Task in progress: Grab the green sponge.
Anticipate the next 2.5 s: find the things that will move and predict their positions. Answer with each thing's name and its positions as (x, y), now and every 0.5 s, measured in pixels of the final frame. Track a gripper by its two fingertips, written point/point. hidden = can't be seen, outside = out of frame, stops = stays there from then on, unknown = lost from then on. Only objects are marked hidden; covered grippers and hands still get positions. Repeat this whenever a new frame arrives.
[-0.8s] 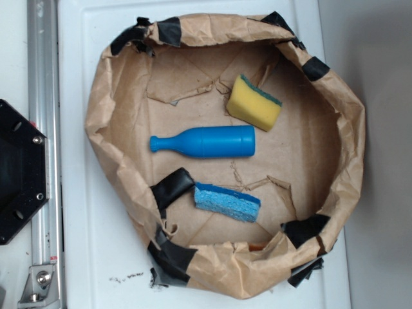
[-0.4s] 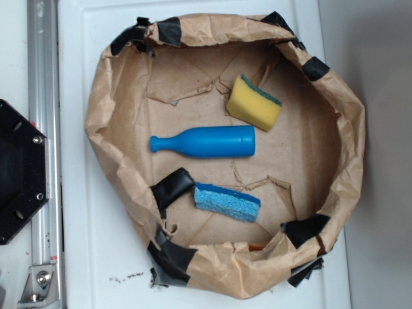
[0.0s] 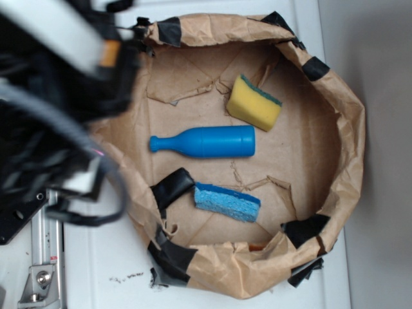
black robot gripper: (87, 183)/(113, 103) (137, 167)/(160, 93) (188, 150)/(207, 84) (238, 133)/(254, 74) (245, 131)/(261, 77) (241, 132)/(259, 82)

